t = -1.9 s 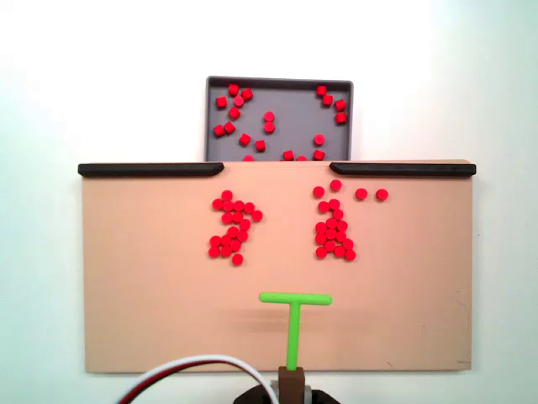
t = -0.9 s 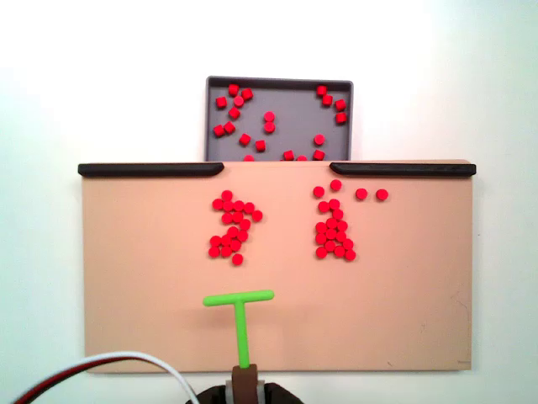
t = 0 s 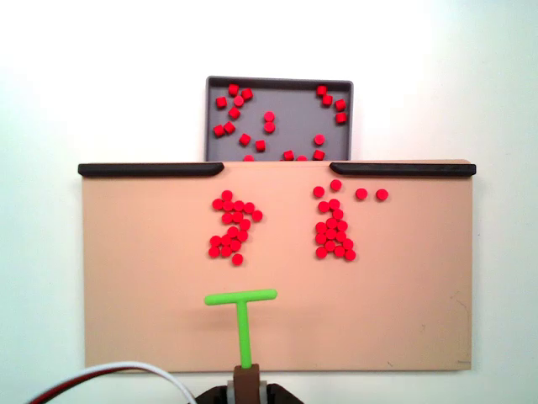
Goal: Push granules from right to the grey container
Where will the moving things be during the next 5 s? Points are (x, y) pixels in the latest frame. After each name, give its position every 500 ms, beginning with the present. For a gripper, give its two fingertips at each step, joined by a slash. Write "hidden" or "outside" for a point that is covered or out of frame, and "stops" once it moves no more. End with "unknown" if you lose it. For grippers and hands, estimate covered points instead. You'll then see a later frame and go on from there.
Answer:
green T-shaped pusher: (244, 336) (257, 334) (338, 350) (428, 350) (439, 306) (443, 270) (439, 252) (433, 237) (423, 228) (410, 221) (395, 218)
red granule: (382, 194) (382, 194) (382, 194) (382, 194) (382, 194) (382, 194) (382, 194) (381, 194) (377, 193) (369, 190) (354, 185)
red granule: (361, 194) (361, 194) (361, 194) (361, 194) (361, 194) (361, 194) (361, 194) (361, 194) (361, 194) (358, 195) (349, 194)
black robot gripper: (231, 384)/(262, 382) (248, 385)/(279, 380) (346, 400)/(374, 390) (448, 393)/(471, 372) (471, 338)/(484, 308) (474, 299)/(485, 270) (468, 282)/(479, 254) (462, 267)/(472, 240) (451, 258)/(461, 230) (438, 249)/(446, 221) (423, 243)/(430, 215)

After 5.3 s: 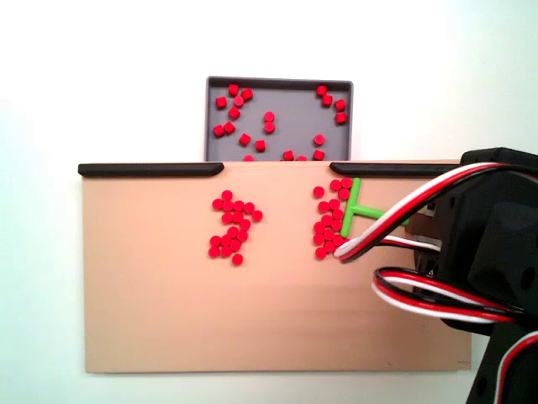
green T-shaped pusher: (388, 216) (374, 213) (362, 211) (355, 205) (344, 193) (330, 177) (303, 167) (278, 231) (290, 357) (278, 372) (273, 372)
red granule: (346, 183) (333, 177) (322, 171) (314, 155) (298, 111) (291, 90) stops
red granule: (344, 194) (330, 192) (317, 189) (309, 187) (298, 179) (285, 155) (277, 130) stops
red granule: (335, 185) (324, 183) (314, 180) (311, 176) (304, 167) (300, 140) (299, 111) stops
red granule: (319, 192) (315, 192) (306, 192) (298, 190) (285, 182) (276, 178) stops
red granule: (334, 205) (328, 203) (315, 200) (306, 197) (292, 189) (285, 183) stops
red granule: (324, 207) (317, 206) (304, 204) (297, 203) (286, 200) hidden hidden (281, 199) stops
red granule: (338, 215) (325, 213) (313, 211) (306, 209) (295, 205) hidden hidden (290, 203) stops
red granule: (327, 220) (315, 217) (303, 215) (298, 214) (294, 214) hidden hidden (292, 214) stops
red granule: (336, 225) (323, 223) (311, 222) (306, 221) (302, 221) hidden hidden hidden (300, 221) stops
red granule: (319, 228) (314, 229) (305, 231) (303, 231) (303, 231) hidden hidden hidden (303, 231) stops
red granule: (329, 234) (327, 235) hidden hidden (311, 238) hidden hidden hidden (311, 238) stops
red granule: (319, 239) (318, 239) hidden (309, 248) (309, 248) hidden hidden hidden (309, 248) stops
black robot gripper: (416, 241)/(422, 213) (402, 236)/(408, 208) (390, 232)/(395, 204) (381, 228)/(388, 201) (365, 221)/(377, 195) (339, 211)/(360, 193) (296, 209)/(325, 202) (260, 282)/(294, 282) (270, 402)/(305, 402) (260, 402)/(295, 402) (255, 402)/(290, 402)

